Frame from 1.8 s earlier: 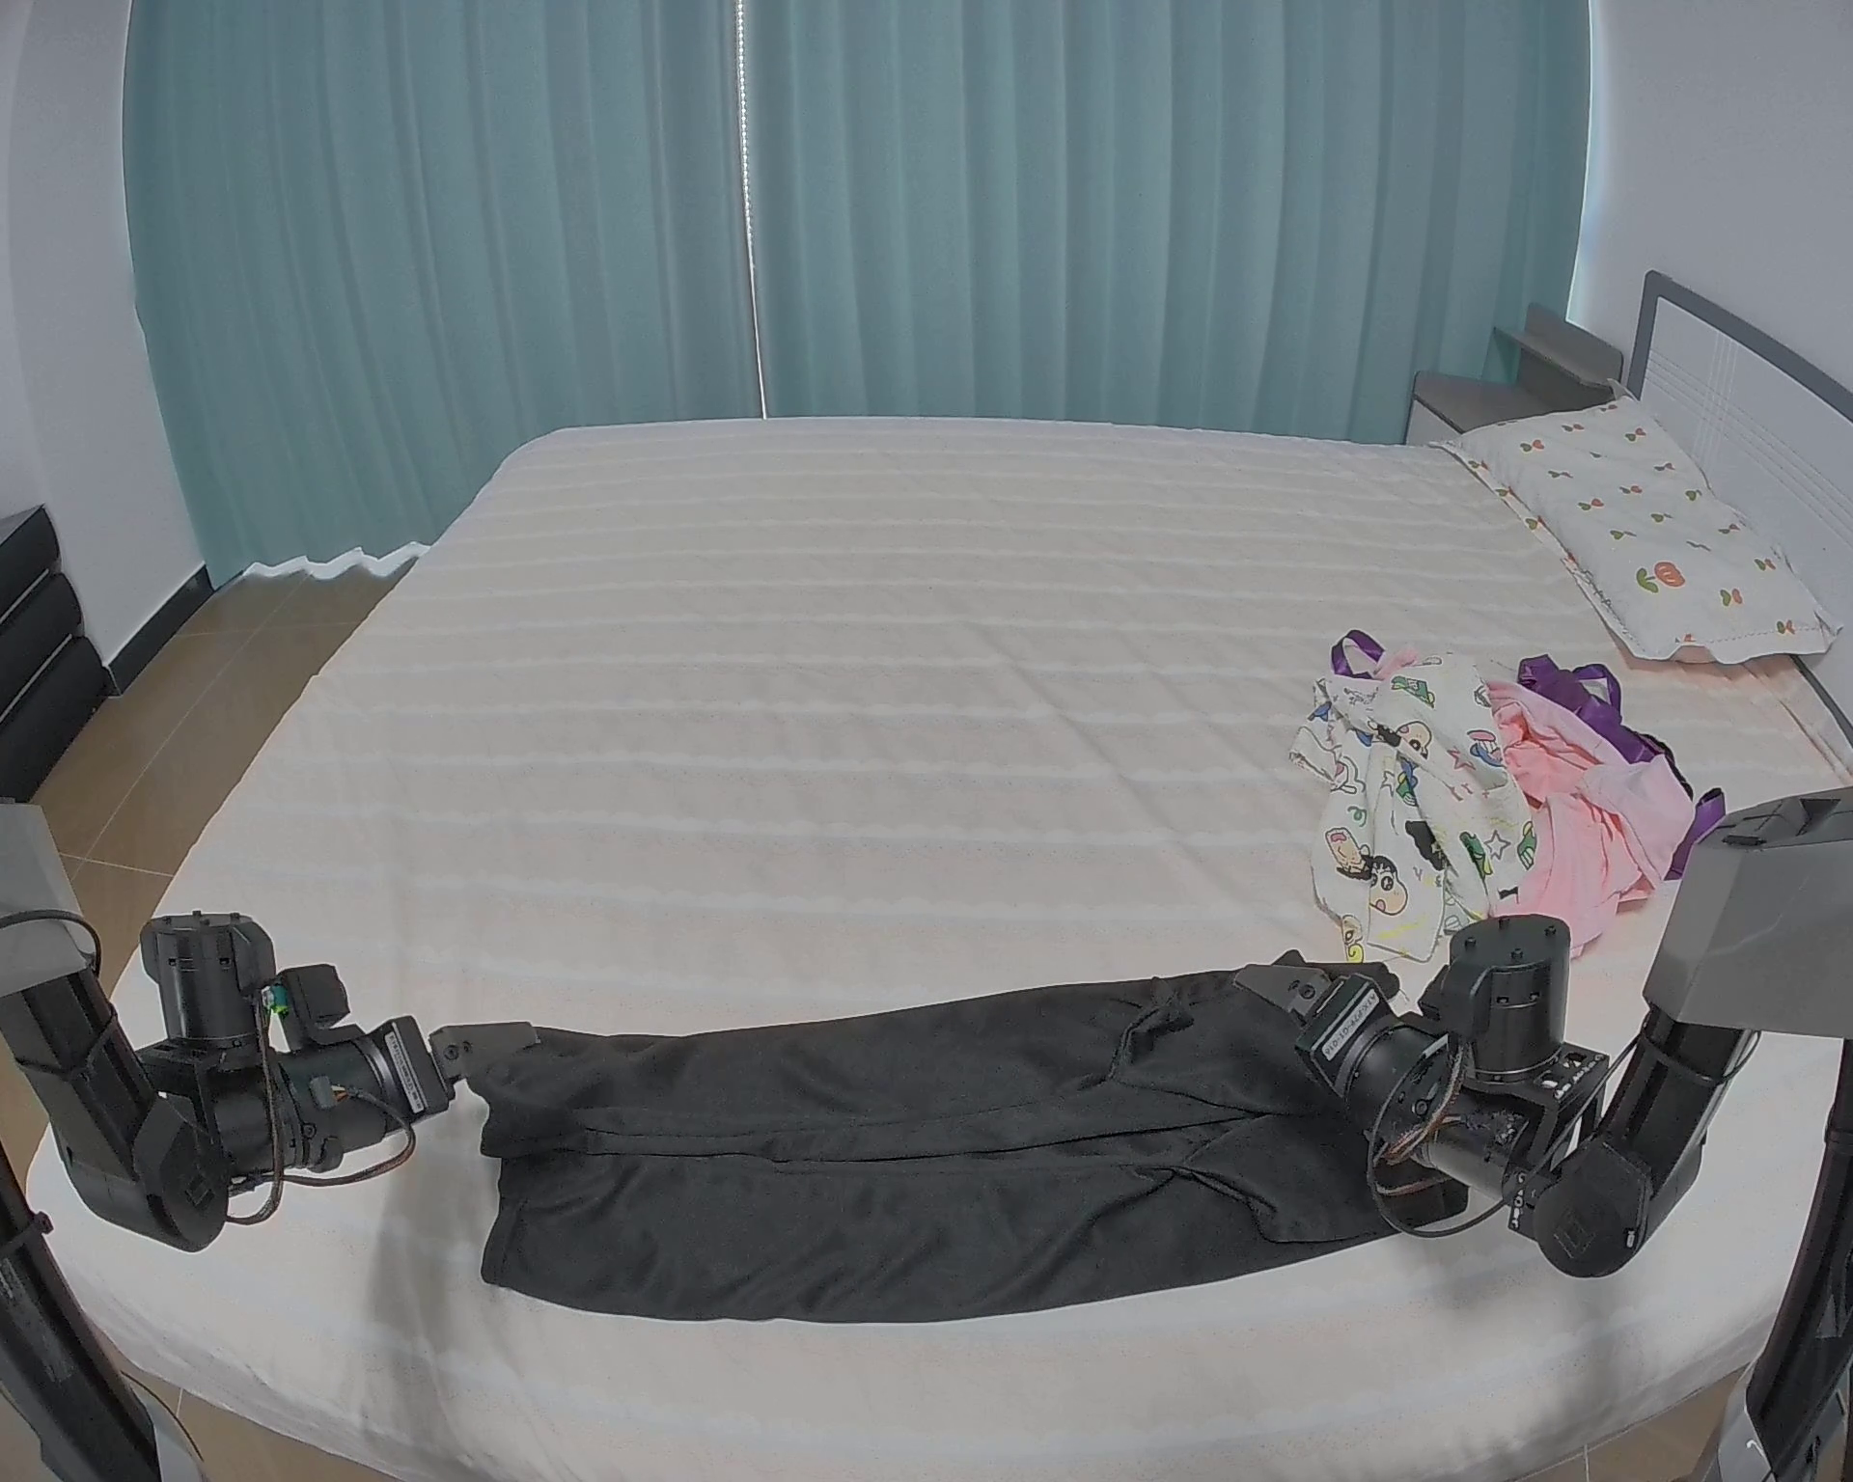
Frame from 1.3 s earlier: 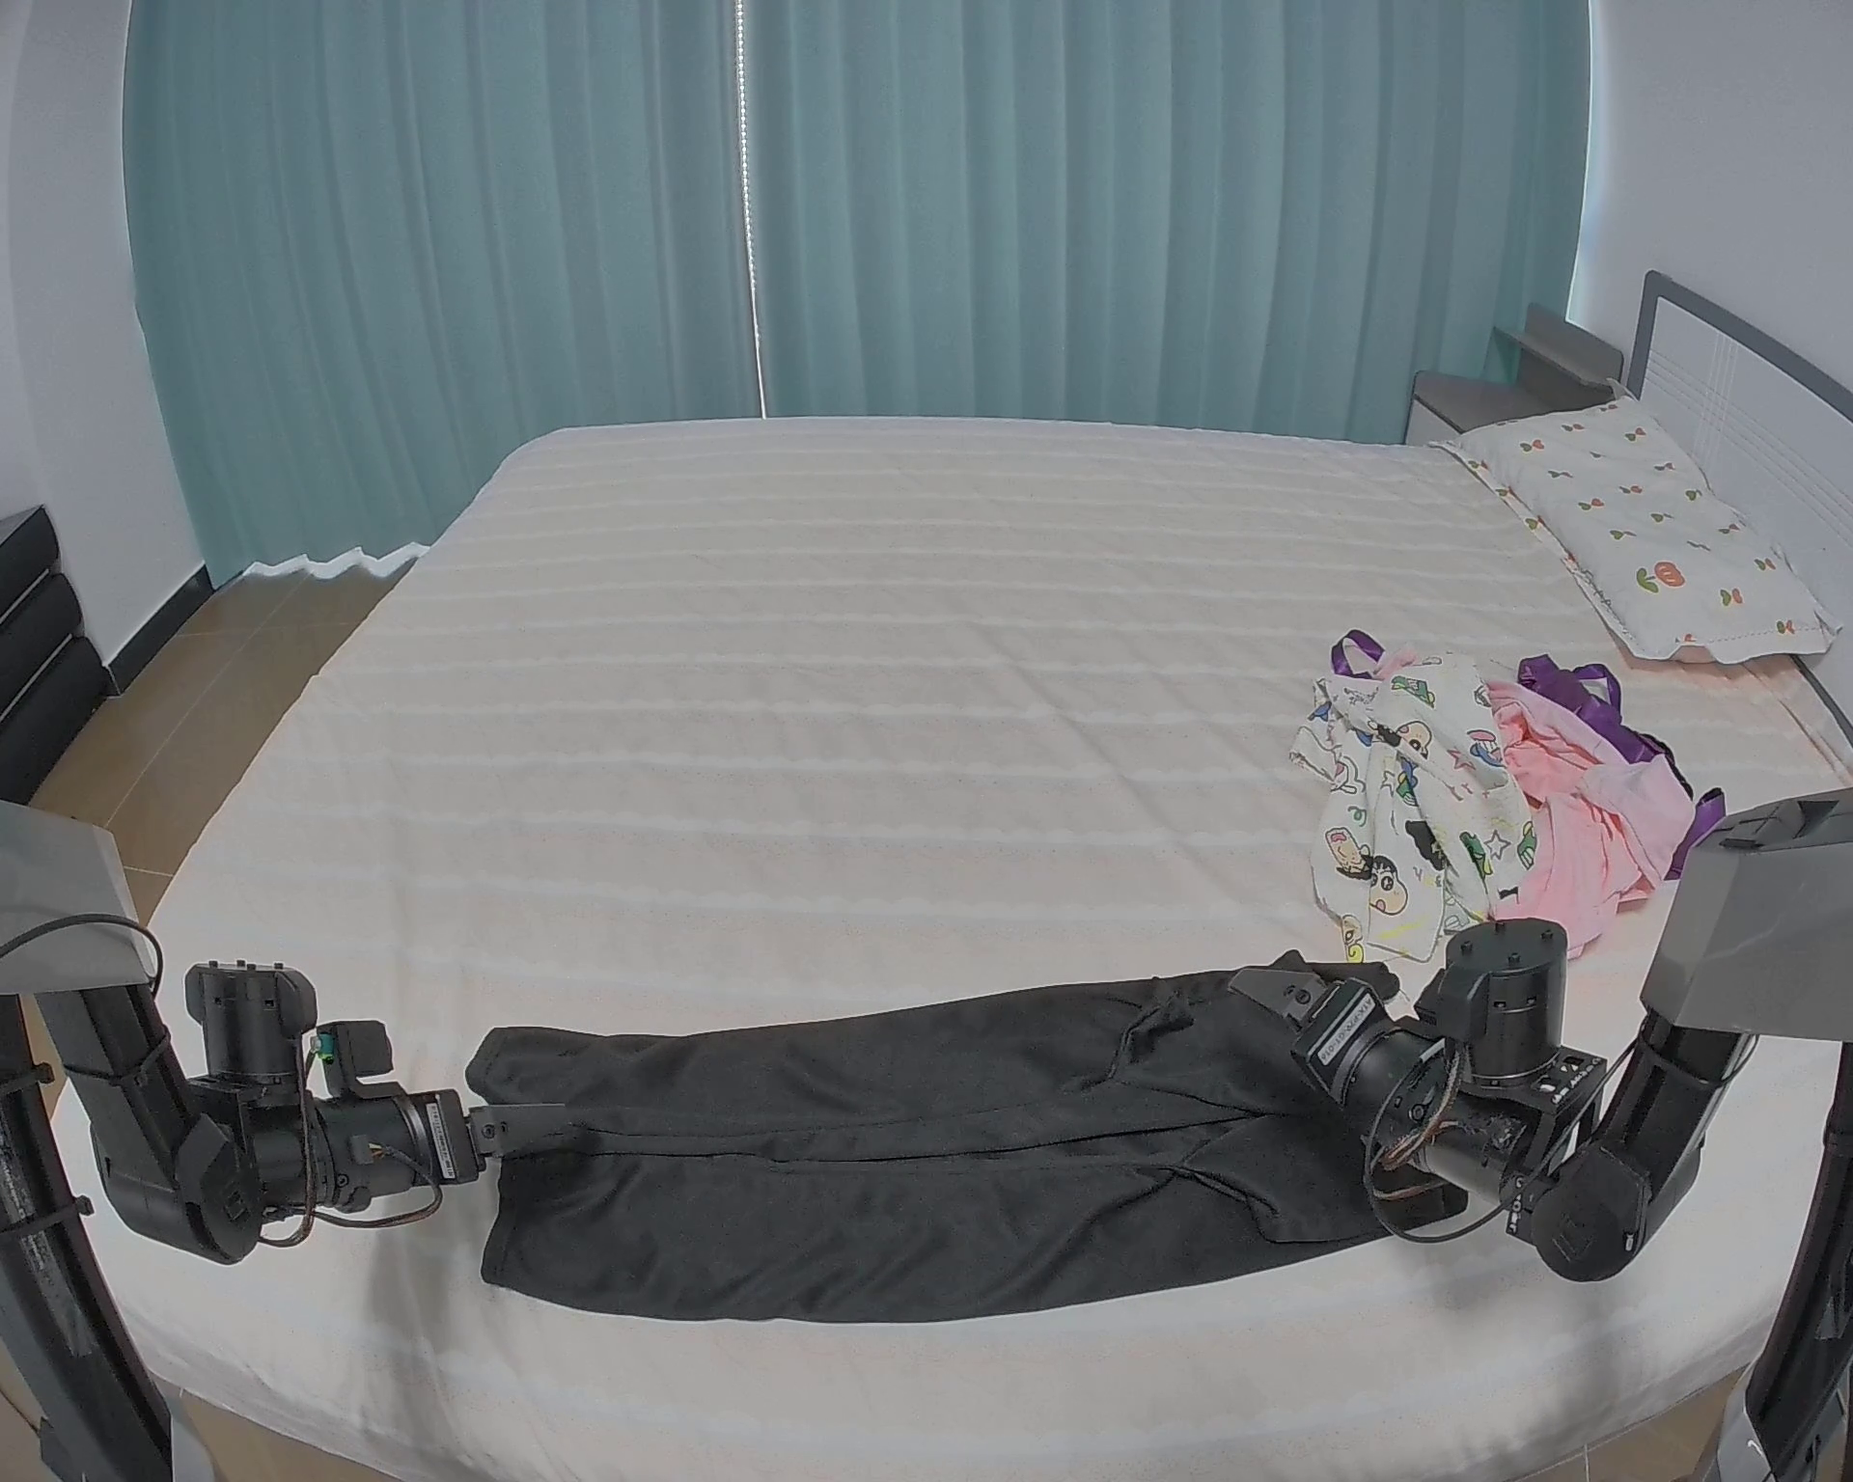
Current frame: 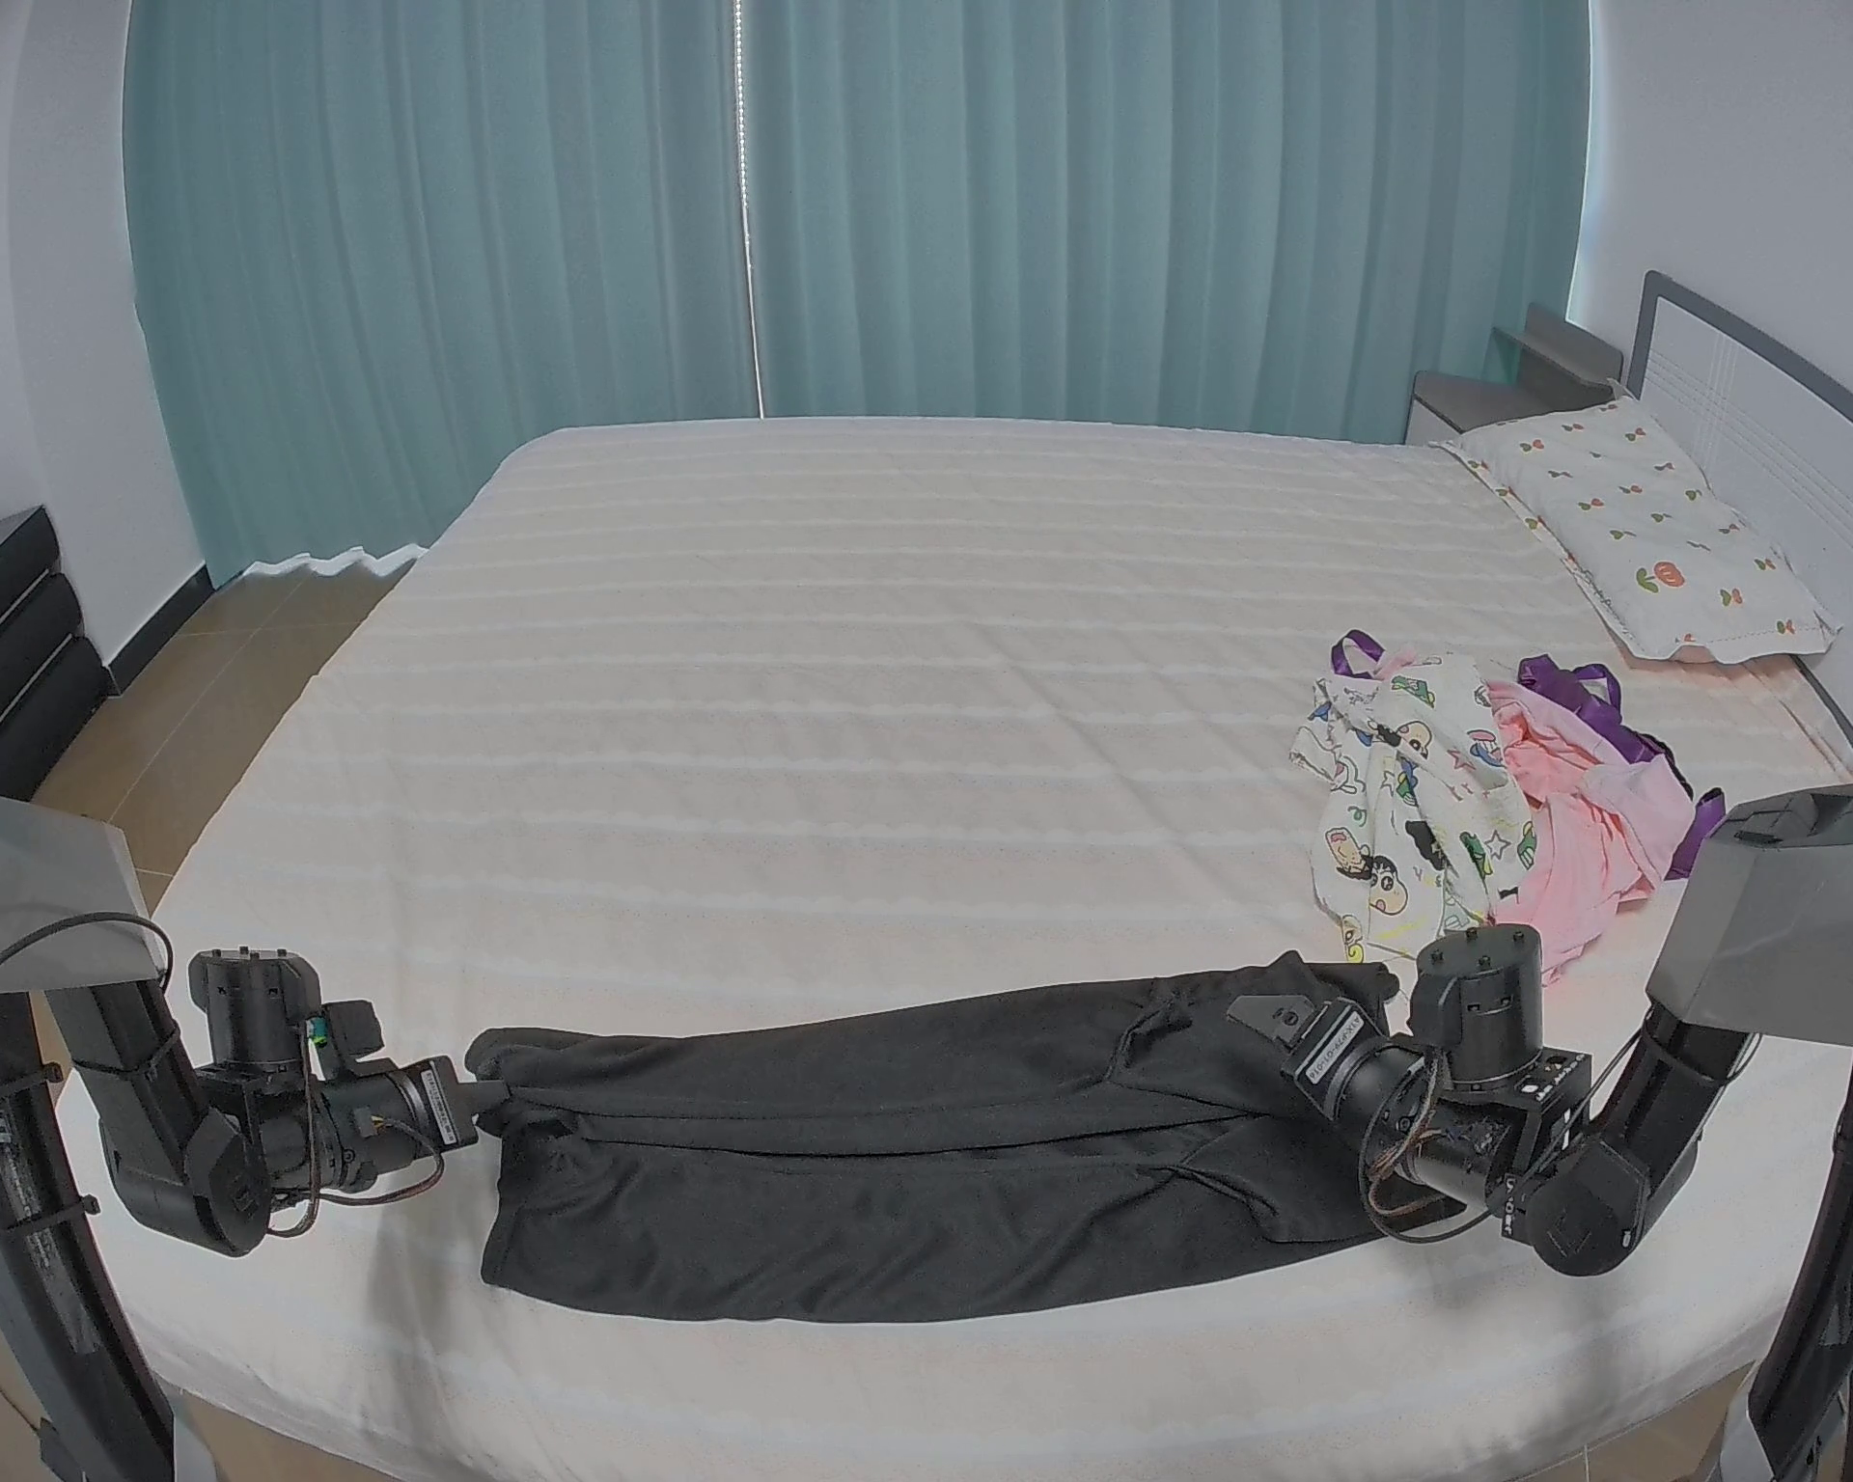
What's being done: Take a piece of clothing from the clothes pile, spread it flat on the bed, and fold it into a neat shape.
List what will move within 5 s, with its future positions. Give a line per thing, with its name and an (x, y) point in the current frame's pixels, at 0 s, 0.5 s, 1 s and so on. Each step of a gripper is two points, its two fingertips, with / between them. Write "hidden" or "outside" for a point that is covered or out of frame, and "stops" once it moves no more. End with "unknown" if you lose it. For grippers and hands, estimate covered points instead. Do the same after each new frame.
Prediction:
black trousers: (990, 1149) (990, 1149) (990, 1149) (988, 1147) (986, 1145) (977, 1121) (971, 1102) (978, 1126) (984, 1134) stops
robot's left gripper: (499, 1090)/(504, 1088) (501, 1070)/(506, 1068) (502, 1067)/(508, 1065) (503, 1063)/(508, 1061) (502, 1059)/(507, 1057) (483, 968)/(488, 964) (511, 963)/(516, 960) (528, 1032)/(533, 1030) (509, 1087)/(515, 1086) (507, 1148)/(522, 1146) (464, 1126)/(556, 1096)
robot's right gripper: (1242, 1001)/(1320, 1090) (1257, 1011)/(1340, 1101) (1251, 1039)/(1336, 1127) (1256, 1012)/(1332, 1108) (1301, 1045)/(1305, 1050) (1332, 873)/(1335, 879) (1353, 939)/(1356, 944) (1361, 993)/(1365, 998) (1375, 1037)/(1379, 1041) (1367, 1076)/(1374, 1081) (1330, 1020)/(1419, 1087)

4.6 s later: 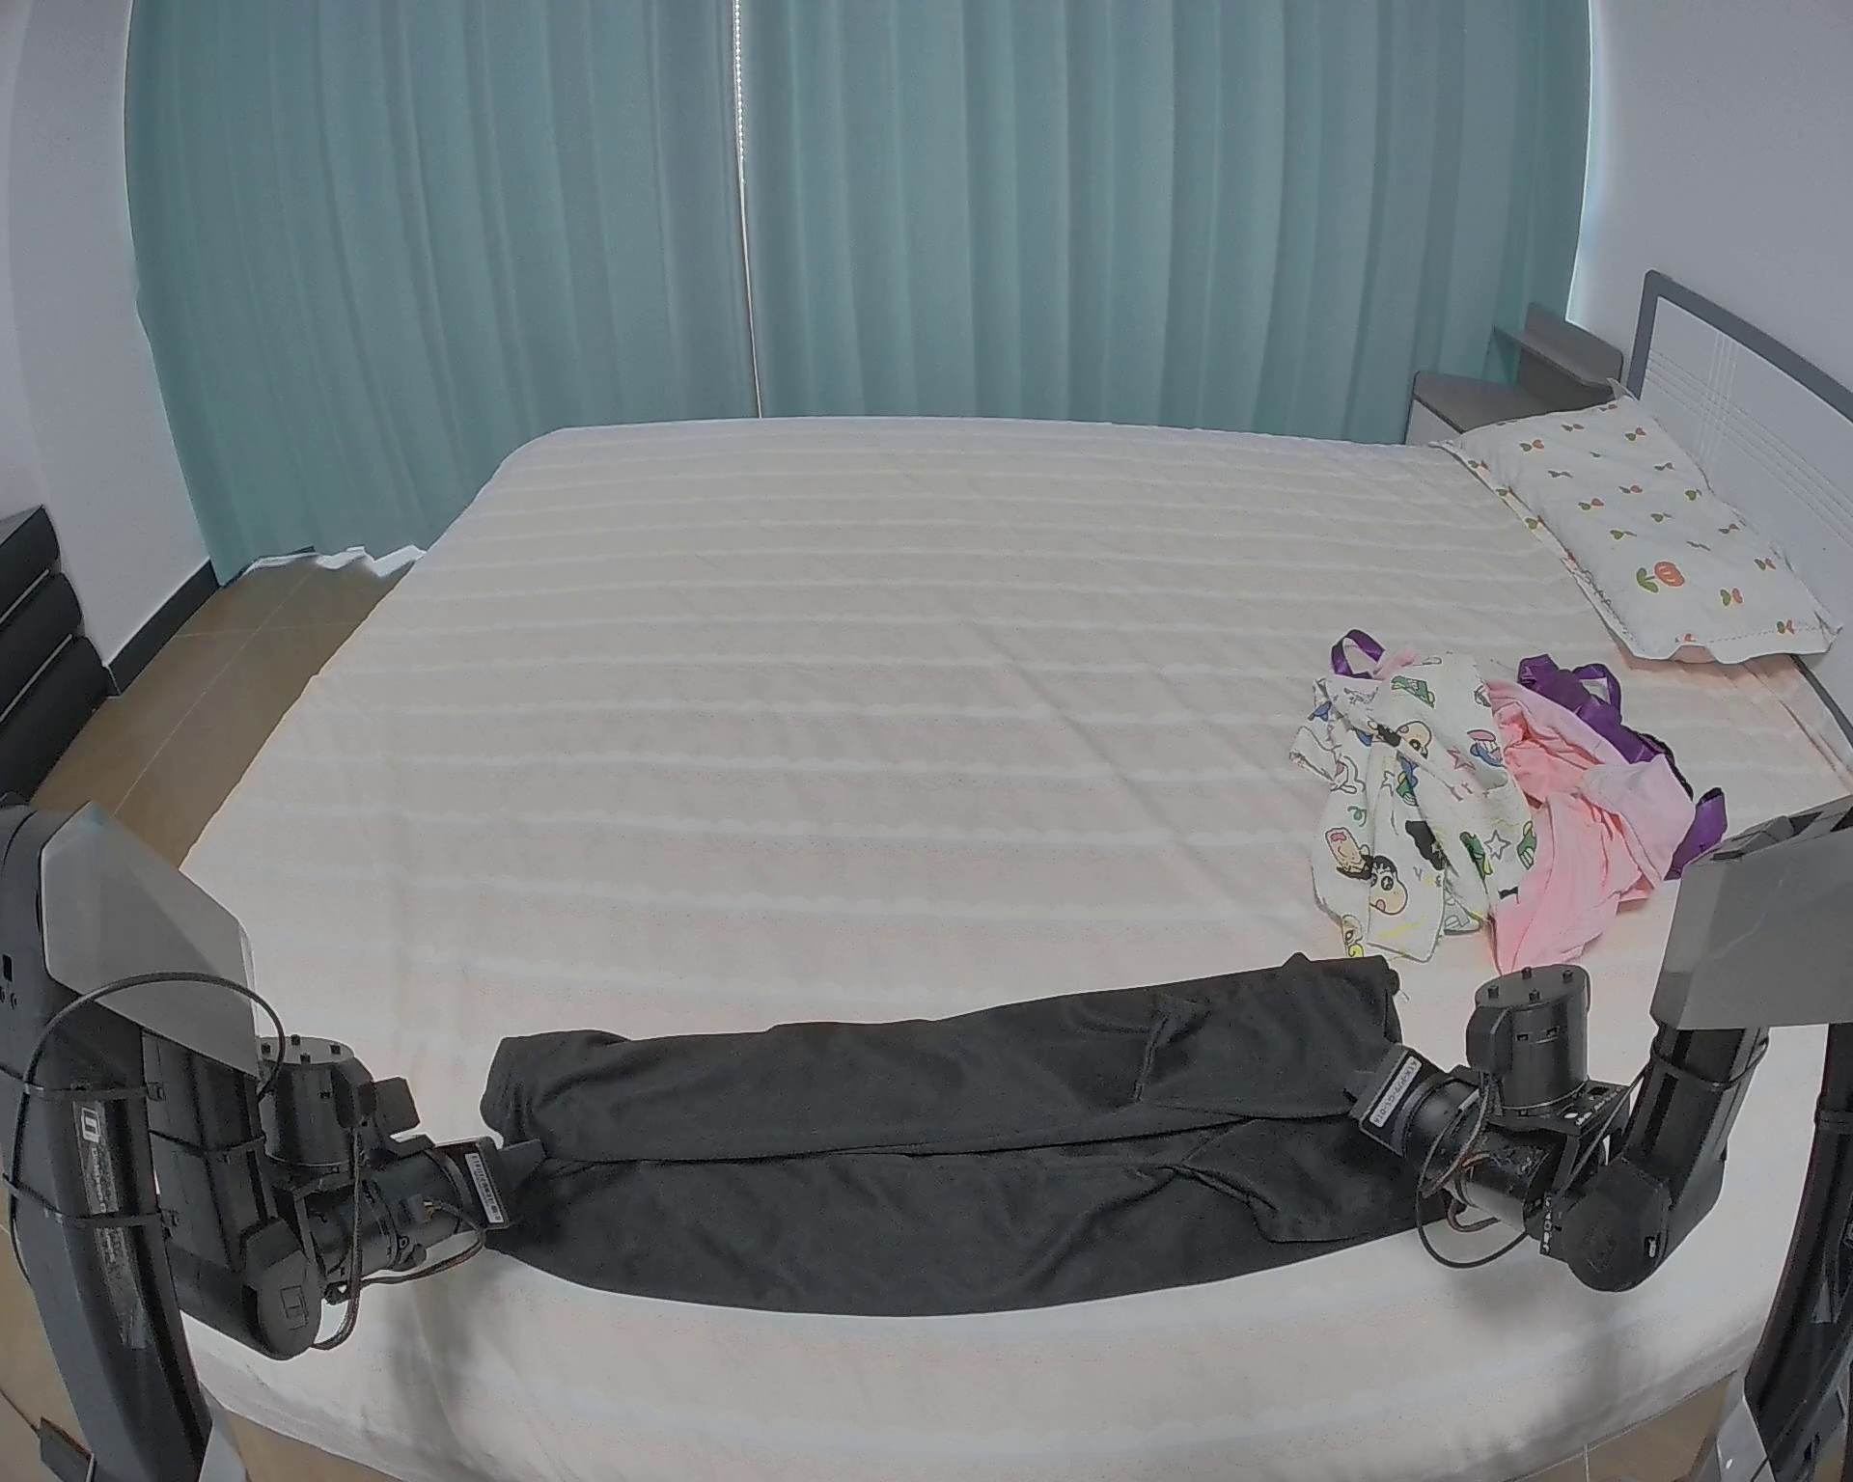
robot's left gripper: (495, 1155)/(539, 1148) (460, 1115)/(546, 1072) (462, 1059)/(534, 982) (485, 1048)/(554, 973) (510, 1062)/(553, 1017) (521, 1030)/(524, 1026) (492, 996)/(495, 992) (477, 1047)/(529, 954) (478, 1042)/(520, 941) stops
robot's right gripper: (1358, 1073)/(1380, 1089) (1332, 1013)/(1421, 1080) (1320, 1012)/(1405, 1082) (1298, 1025)/(1384, 1093) (1296, 1027)/(1382, 1095) (1295, 1029)/(1382, 1097) (1294, 1032)/(1381, 1099) (1303, 1017)/(1385, 1090) (1344, 958)/(1419, 1040) (1283, 943)/(1372, 1006) (1276, 965)/(1366, 1012)

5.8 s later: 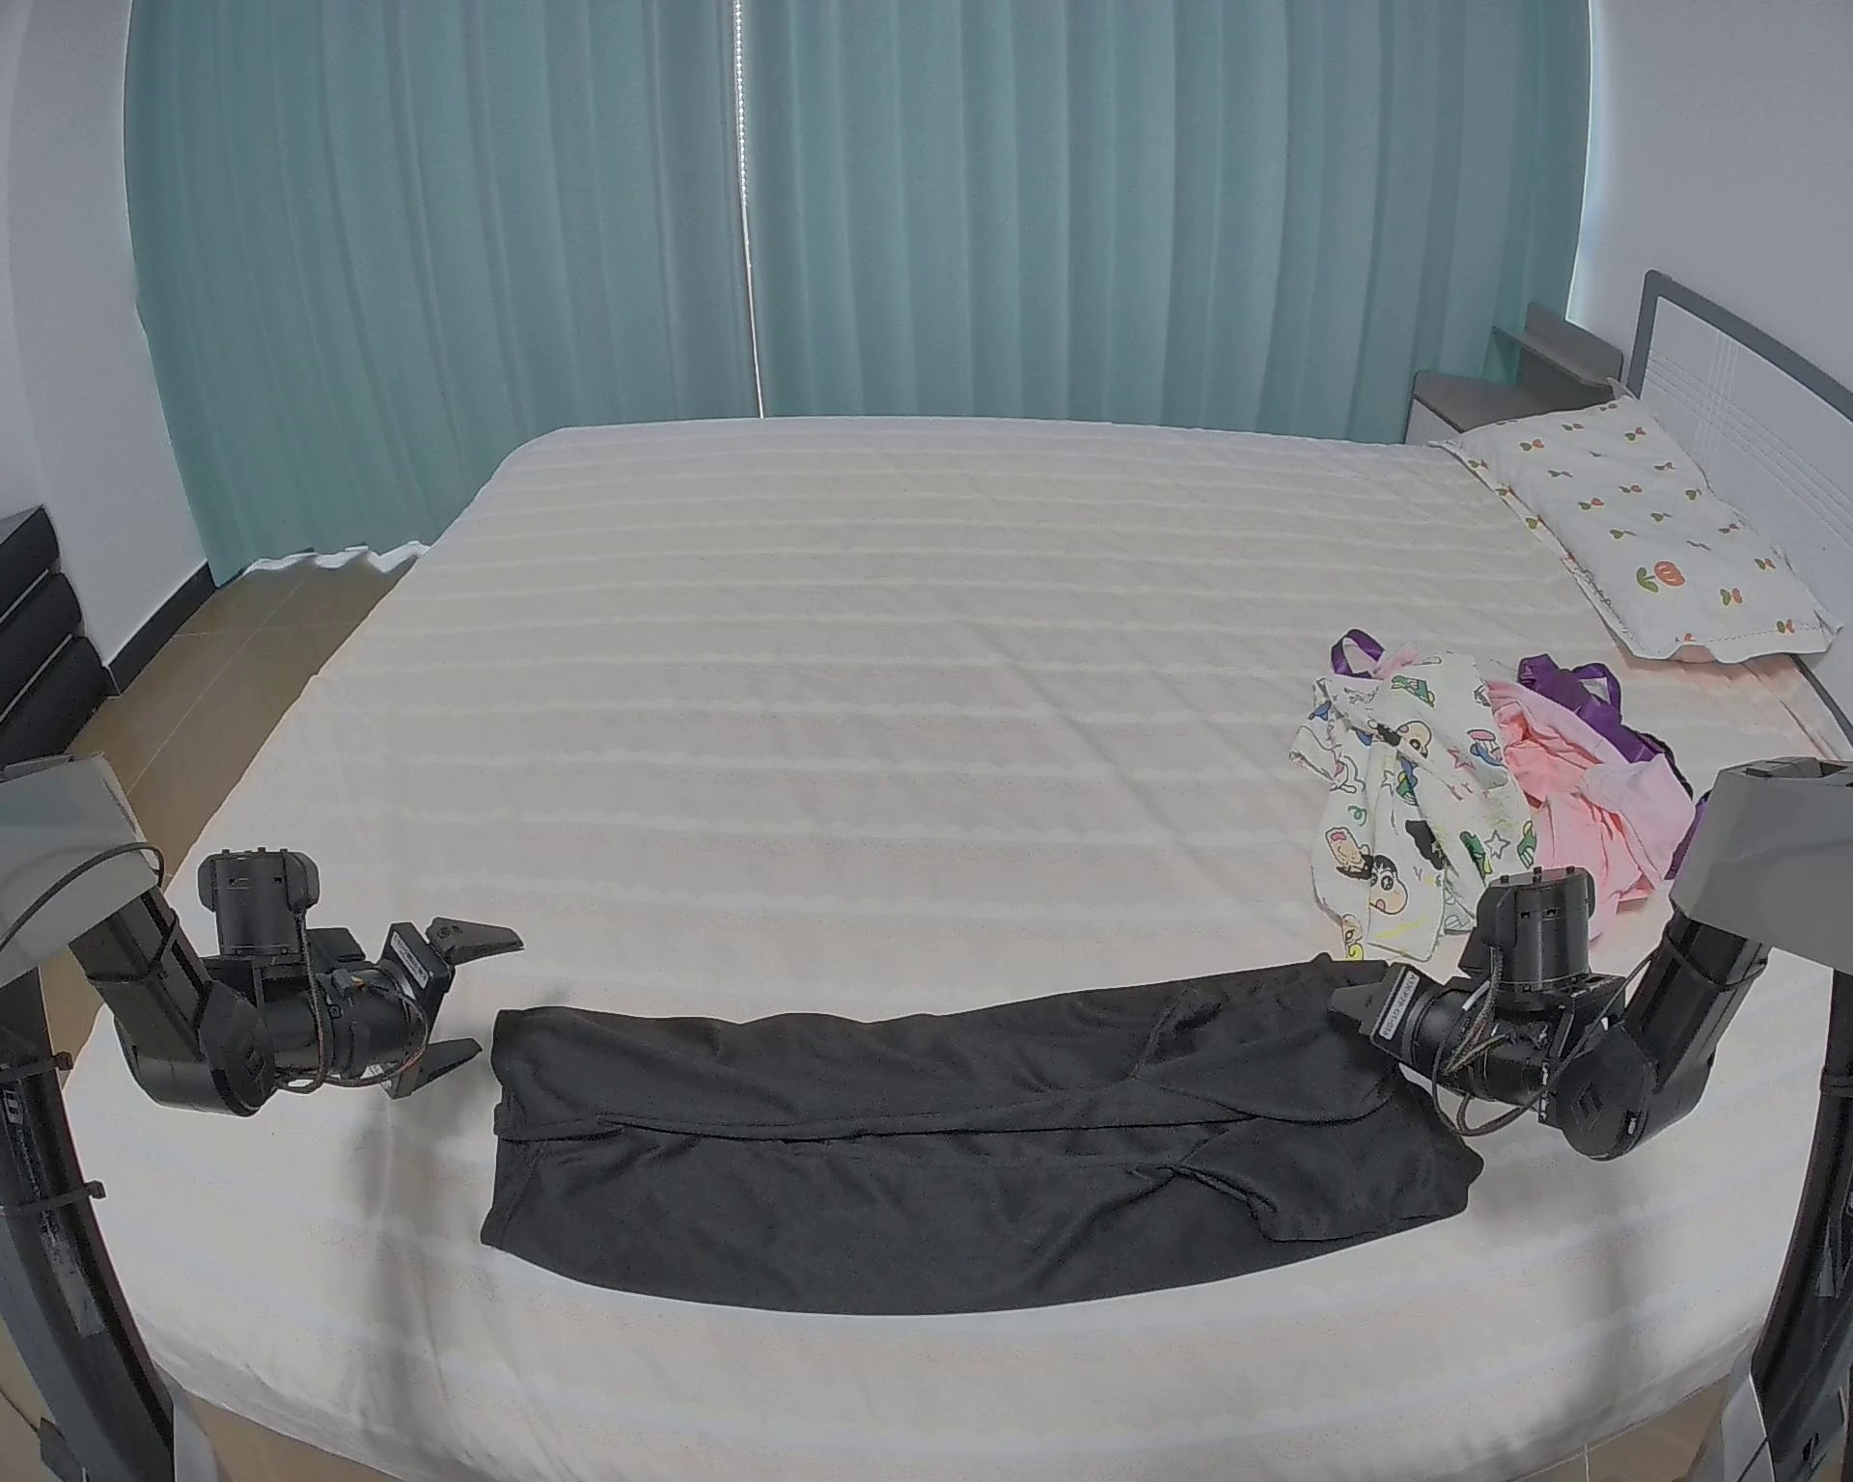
black trousers: (982, 1140) (982, 1140) (982, 1140) (982, 1140) (967, 1141) (929, 1142) (892, 1143) (890, 1144) (888, 1145) (886, 1146) (843, 1145)
robot's left gripper: (478, 1044)/(518, 942) (463, 1039)/(514, 947) (492, 1083)/(582, 1022) (505, 1114)/(603, 1069) (545, 1126)/(570, 1117) (488, 1105)/(496, 1102) (422, 1060)/(430, 1055) (466, 1078)/(475, 1073) (603, 1066)/(614, 1059) (712, 1048)/(725, 1040) (806, 1052)/(819, 1044)
robot's right gripper: (1338, 991)/(1391, 1024) (1376, 1004)/(1449, 1082) (1377, 1067)/(1435, 1150) (1360, 1095)/(1420, 1177) stops

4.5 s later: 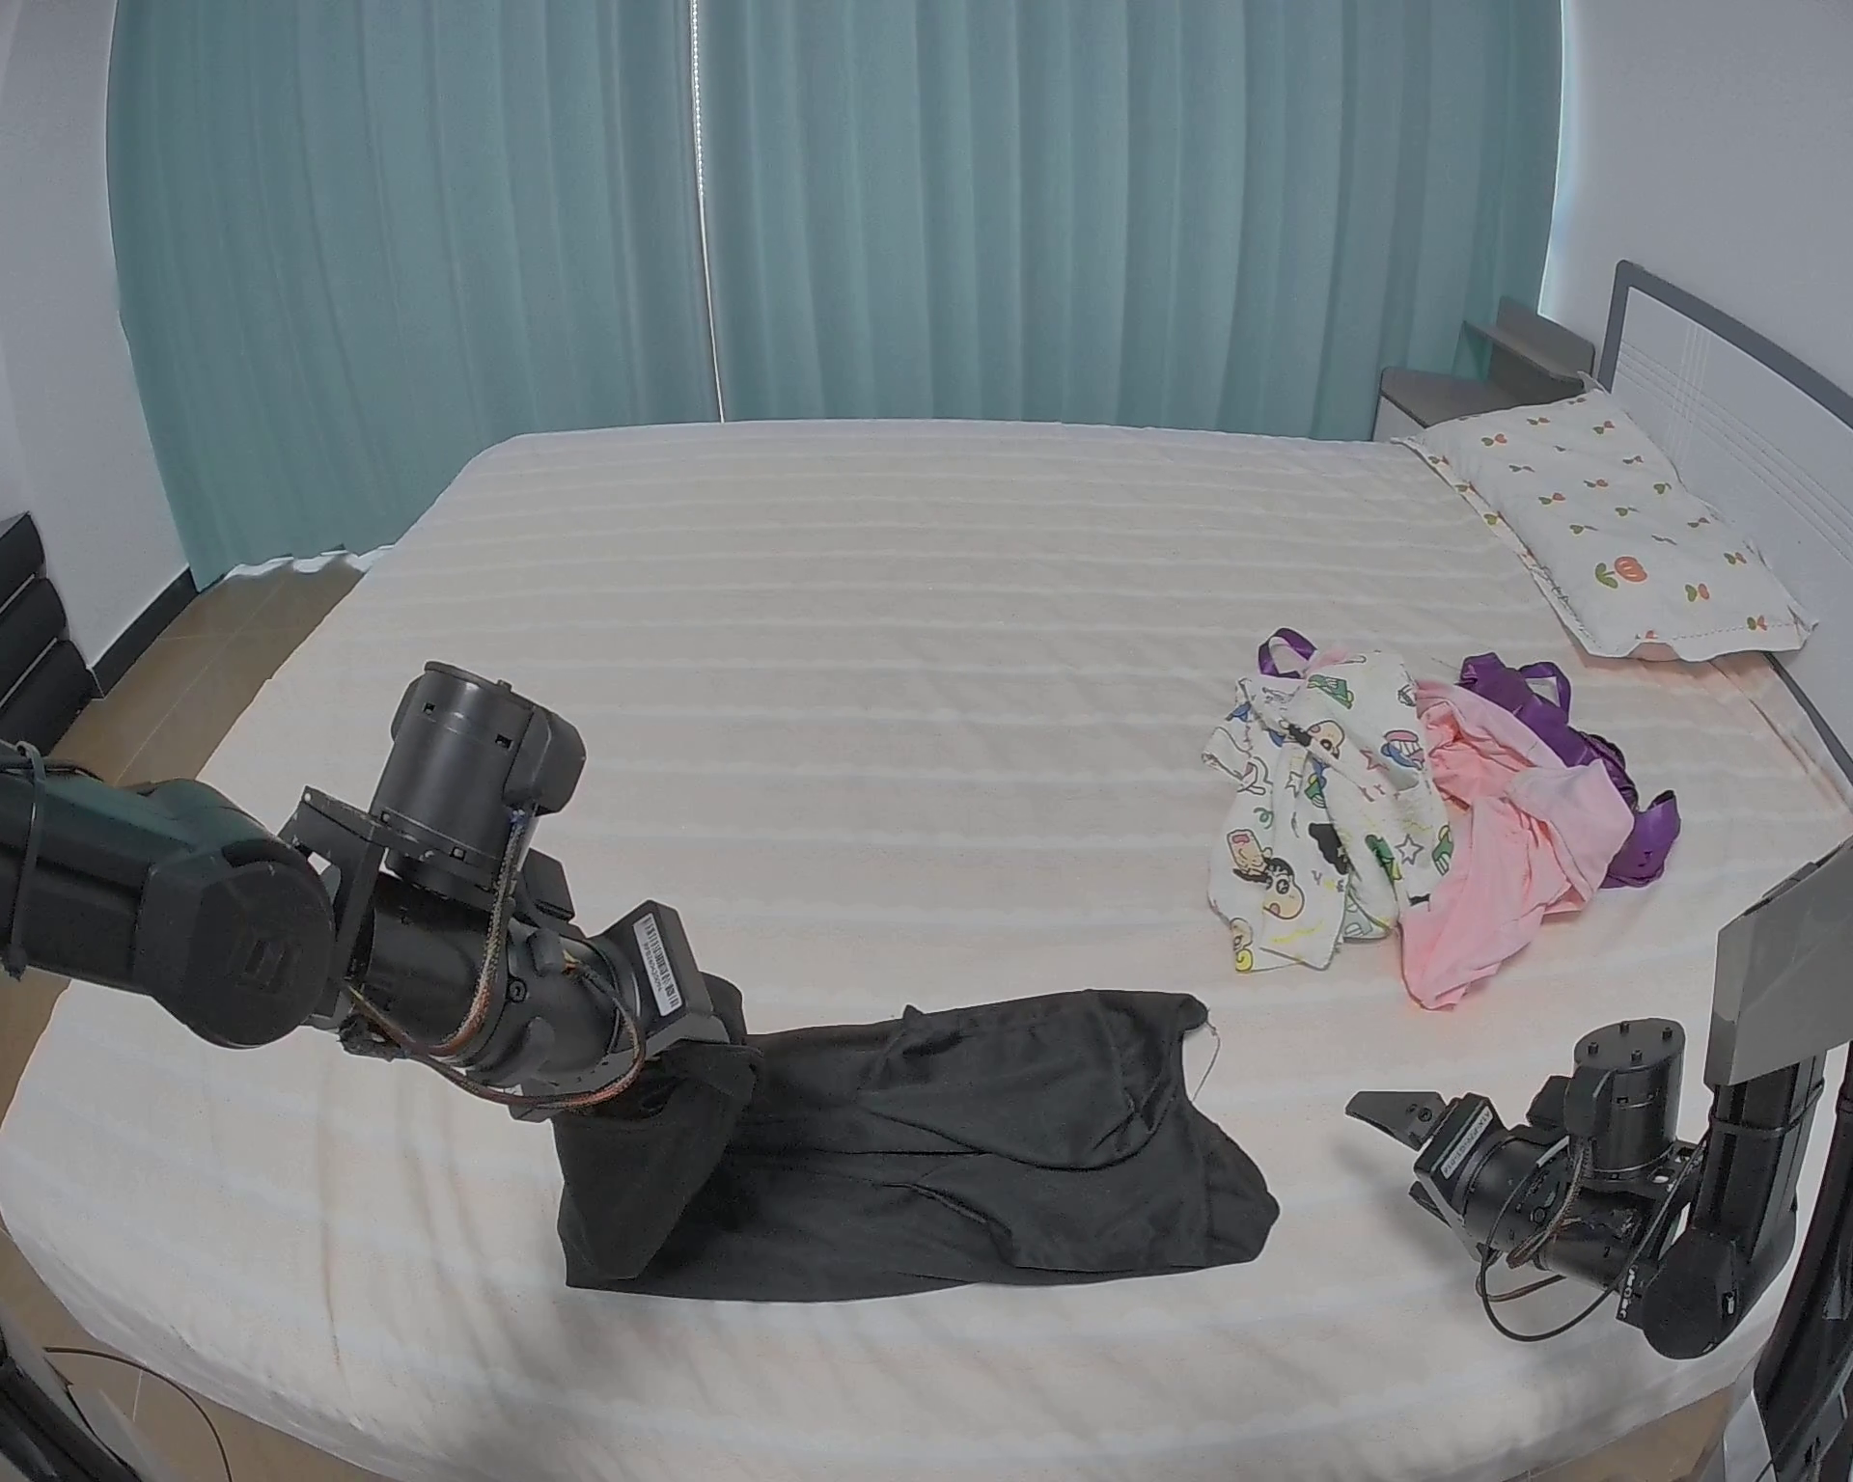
black trousers: (886, 1146) (843, 1145) (799, 1143) (780, 1130) (761, 1117) (757, 1111) (770, 1117) (788, 1118) (878, 1121) (968, 1124) (1040, 1128)
robot's left gripper: (712, 1048)/(725, 1040) (806, 1052)/(819, 1044) (802, 1059)/(816, 1052) (826, 1014)/(839, 1006) (866, 996)/(879, 989) (874, 996)/(890, 986) (813, 982)/(929, 853) (671, 1114)/(768, 983) (579, 1101)/(634, 956) (558, 1125)/(606, 982) (559, 1131)/(608, 997)
robot's right gripper: (1359, 1098)/(1418, 1182) (1355, 1102)/(1415, 1185) (1355, 1102)/(1415, 1186) (1356, 1102)/(1415, 1186) (1356, 1102)/(1416, 1186) (1353, 1108)/(1413, 1190) (1351, 1115)/(1412, 1197) (1346, 1119)/(1408, 1200) (1300, 1118)/(1370, 1190) (1178, 1115)/(1282, 1125) (1123, 1125)/(1232, 1098)

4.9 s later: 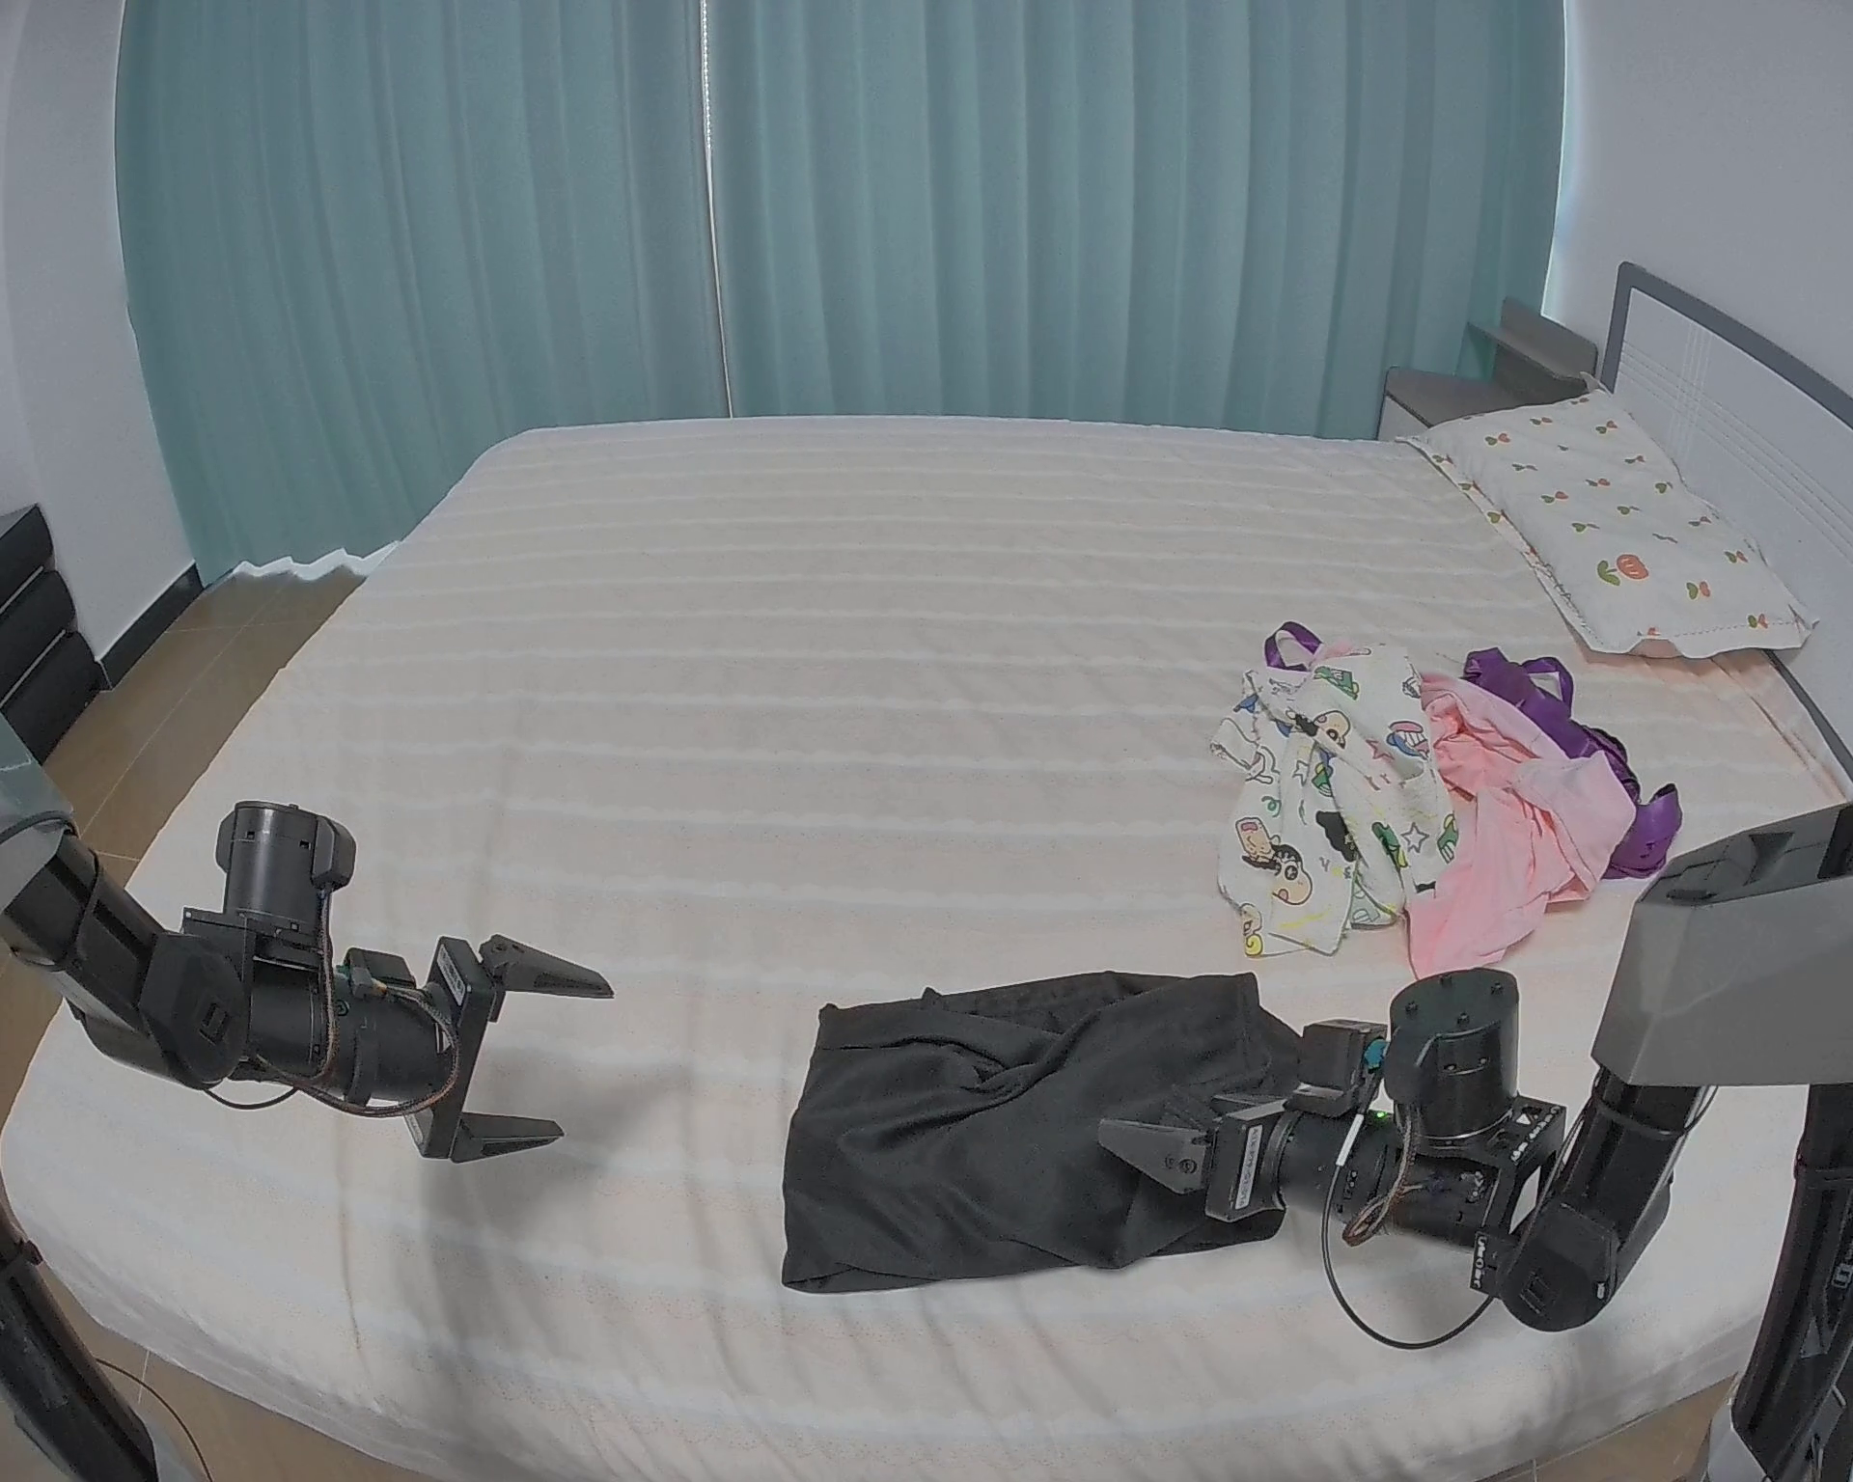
robot's right gripper: (1114, 1117)/(1224, 1095) (1165, 1130)/(1246, 1109) (1280, 1172)/(1285, 1170) (1326, 1235)/(1335, 1229) (1279, 1185)/(1391, 1136) (1207, 975)/(1297, 1018) (1219, 973)/(1249, 992) (1264, 964)/(1268, 968) (1292, 964)/(1295, 969) (1274, 943)/(1334, 1019) (1282, 1099)/(1364, 1142)

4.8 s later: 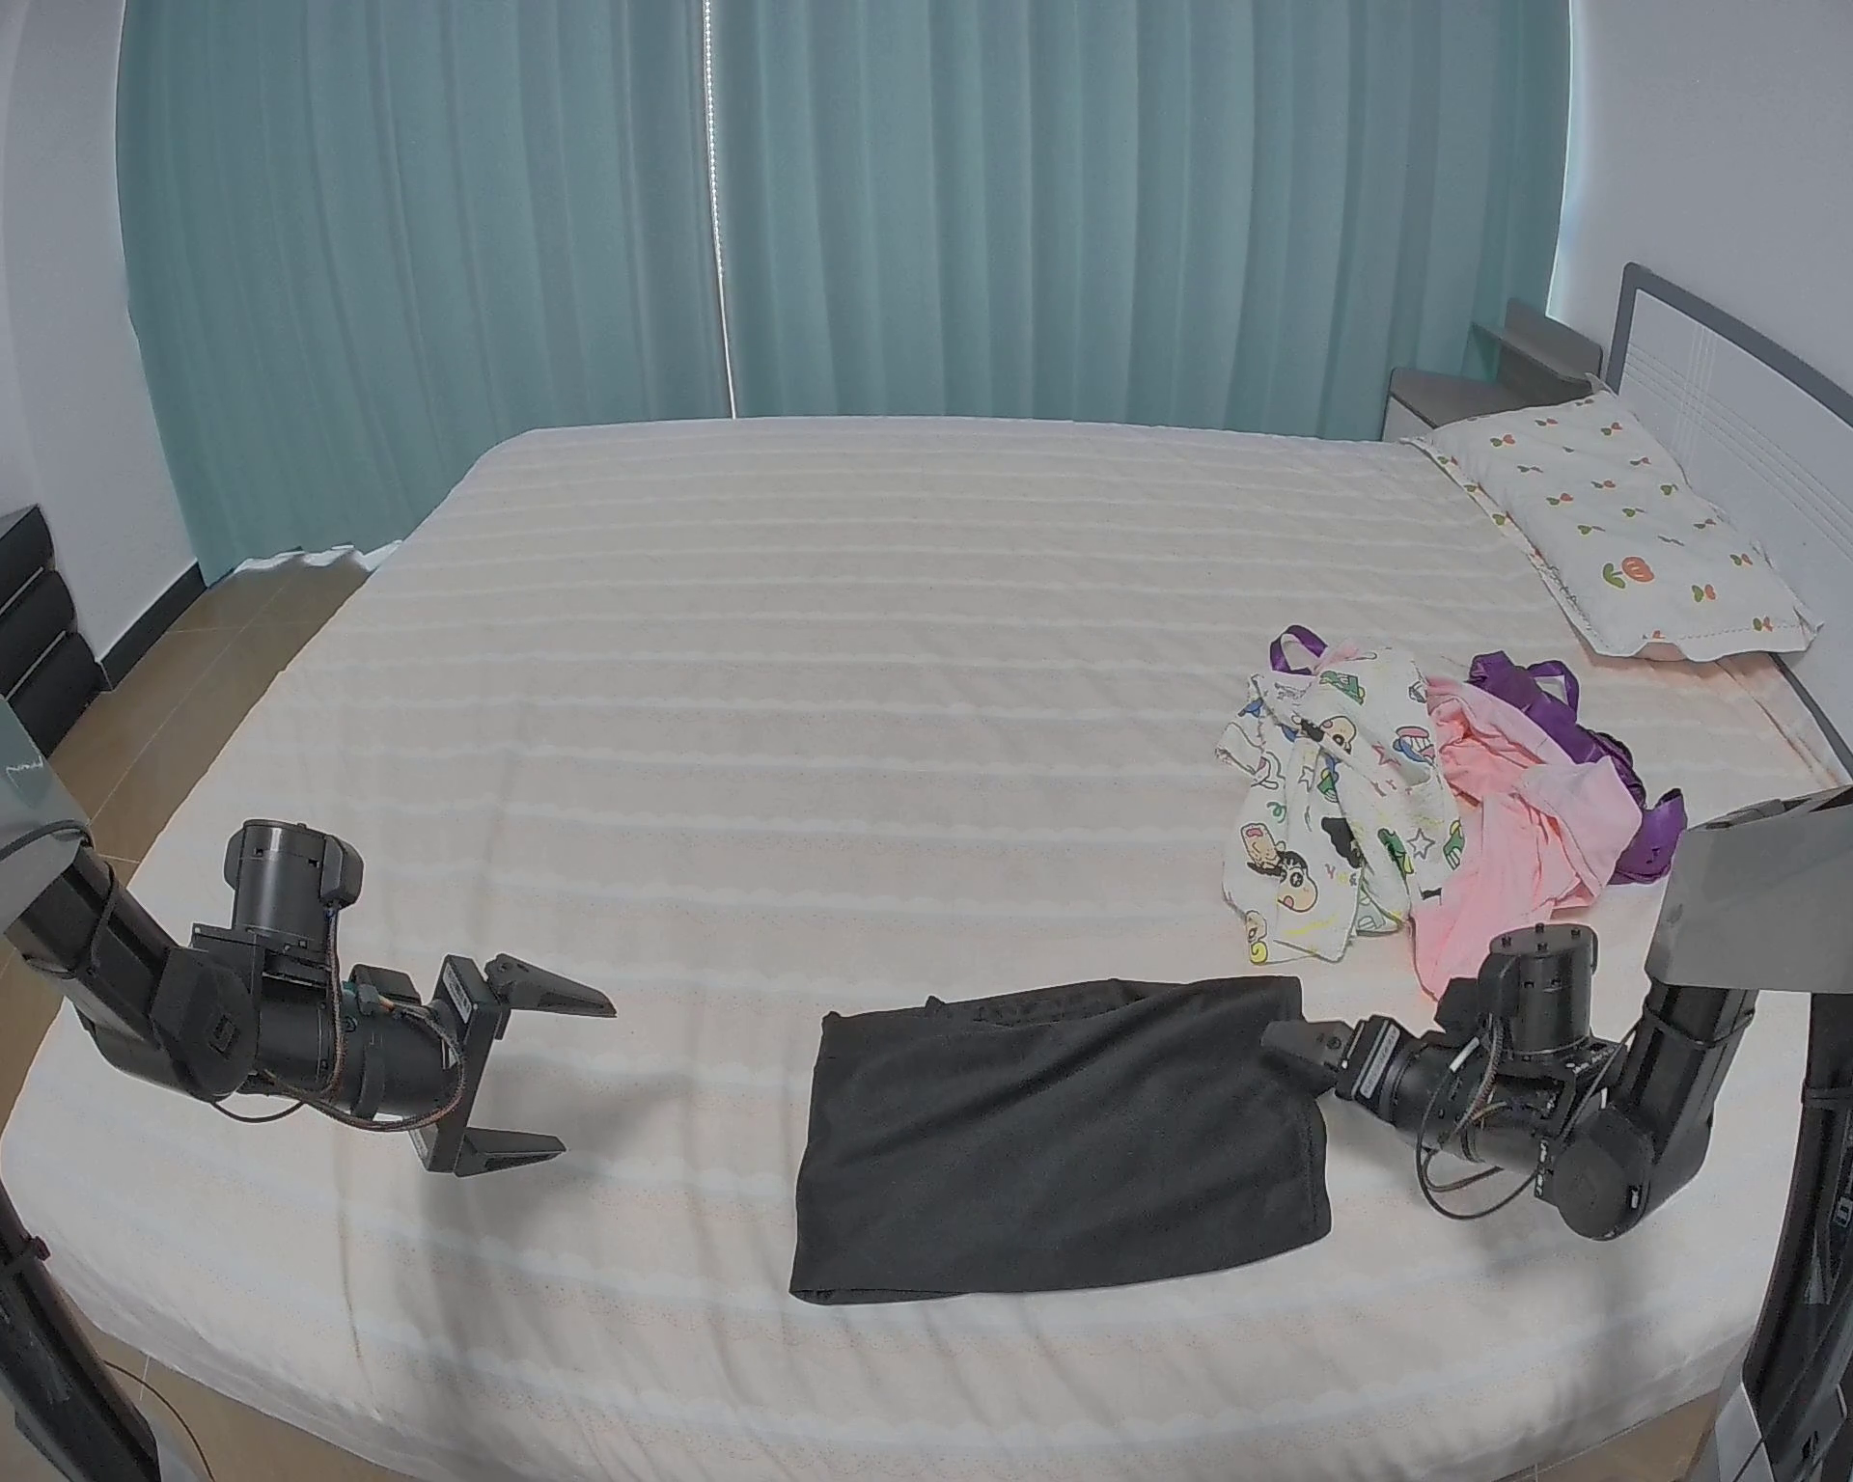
black trousers: (1063, 1140) (1063, 1140) (1063, 1140) (1065, 1143) (1074, 1149) (1074, 1149) (1074, 1149) (1072, 1140) (1066, 1088) (1063, 1053) (1063, 1051)
robot's right gripper: (1274, 1029)/(1353, 1083) (1276, 1150)/(1356, 1173) (1307, 1227)/(1313, 1228) (1327, 1241)/(1332, 1241) (1343, 1265)/(1349, 1265) (1316, 1265)/(1379, 1263) (1295, 1184)/(1379, 1205) (1296, 1130)/(1371, 1170) (1291, 1110)/(1364, 1150) (1279, 1044)/(1350, 1084) (1198, 1007)/(1278, 1037)

